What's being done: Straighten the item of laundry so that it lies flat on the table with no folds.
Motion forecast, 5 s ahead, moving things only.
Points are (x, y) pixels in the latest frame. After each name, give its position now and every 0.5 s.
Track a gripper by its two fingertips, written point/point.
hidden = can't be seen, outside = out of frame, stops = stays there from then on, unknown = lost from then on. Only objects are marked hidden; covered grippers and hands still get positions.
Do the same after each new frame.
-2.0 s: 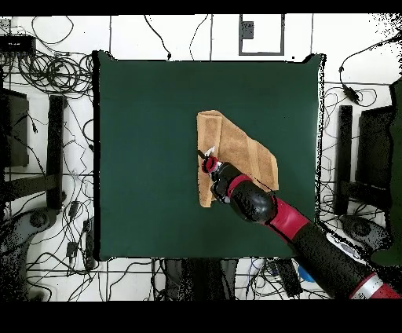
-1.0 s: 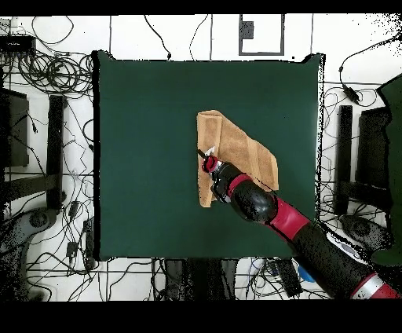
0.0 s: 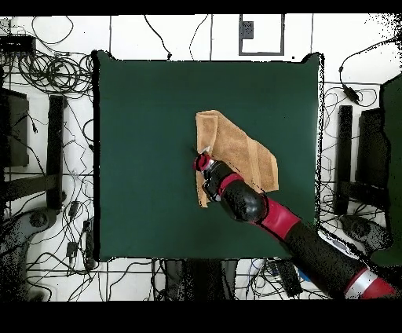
tan towel: (231, 160) (229, 160) (229, 160) (227, 159) (220, 157) (215, 156) stops
gripper: (194, 148)/(202, 152) (186, 143)/(194, 148) (185, 143)/(193, 148) (182, 142)/(190, 147) (168, 140)/(176, 146) (161, 140)/(170, 145) (180, 162)/(190, 168) (205, 178)/(215, 184) (247, 163)/(257, 169) (280, 155)/(291, 161) (271, 147)/(280, 152)

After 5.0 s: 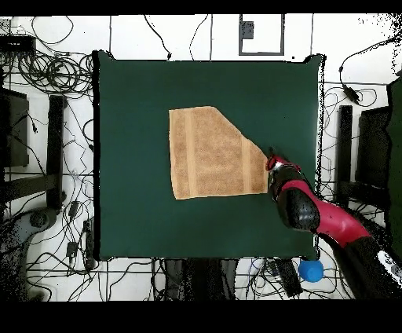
gripper: (271, 147)/(280, 152) (255, 141)/(261, 145) (234, 135)/(241, 139) (228, 132)/(234, 136) (221, 129)/(228, 133) (210, 130)/(218, 133) (232, 127)/(242, 128) (264, 127)/(273, 130) (257, 131)/(264, 135) (238, 130)/(244, 134) (233, 128)/(239, 131)

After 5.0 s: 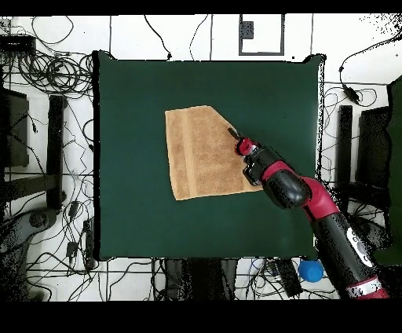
gripper: (233, 128)/(239, 131) (233, 127)/(240, 130) (235, 130)/(245, 131) (235, 141)/(245, 143) (240, 166)/(249, 169) (240, 177)/(247, 180) (247, 175)/(258, 176) (262, 168)/(273, 169) (268, 161)/(278, 163) (252, 165)/(260, 168) (241, 160)/(249, 163)

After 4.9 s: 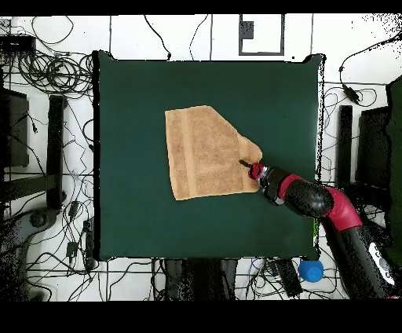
tan towel: (210, 155) (209, 155) (209, 155) (207, 155) (207, 155) (210, 158) (217, 159) (226, 159) stops
gripper: (243, 161)/(250, 164) (245, 161)/(245, 161) (245, 161)/(245, 161) (239, 161)/(239, 161) (236, 162)/(236, 162) (243, 177)/(243, 177) (243, 171)/(243, 171) (266, 171)/(266, 171) (255, 171)/(255, 171) (251, 174)/(251, 174) (251, 177)/(251, 177)

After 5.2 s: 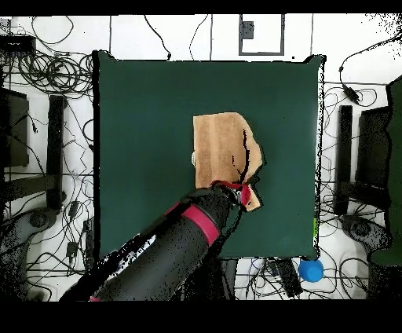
tan towel: (227, 161) (235, 163) (247, 166) (252, 168) (251, 169) (254, 167) (262, 165) (271, 164) (277, 164) (272, 163) (261, 164)
gripper: (252, 177)/(252, 177) (254, 176)/(254, 176) (271, 176)/(271, 176) (277, 175)/(277, 175) (270, 174)/(270, 174) (273, 171)/(273, 171) (251, 170)/(251, 170) (300, 175)/(300, 175) (307, 173)/(307, 173) (297, 169)/(297, 169) (256, 164)/(256, 164)

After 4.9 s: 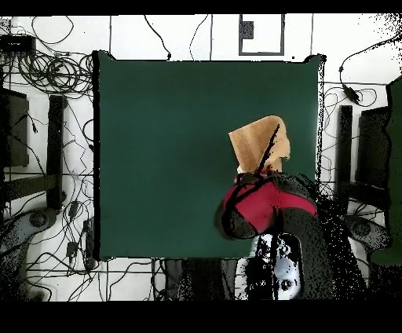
tan towel: (263, 164) (253, 164) (263, 165) (264, 161) (271, 162) (275, 163) (268, 162) (266, 163) (267, 167) (266, 176) (255, 182)
gripper: (265, 166)/(265, 166) (252, 163)/(252, 163) (279, 171)/(279, 171) (266, 158)/(266, 158) (294, 161)/(294, 161) (308, 165)/(308, 165) (280, 155)/(280, 155) (279, 163)/(279, 163) (288, 175)/(288, 175) (283, 189)/(283, 189) (267, 193)/(267, 193)

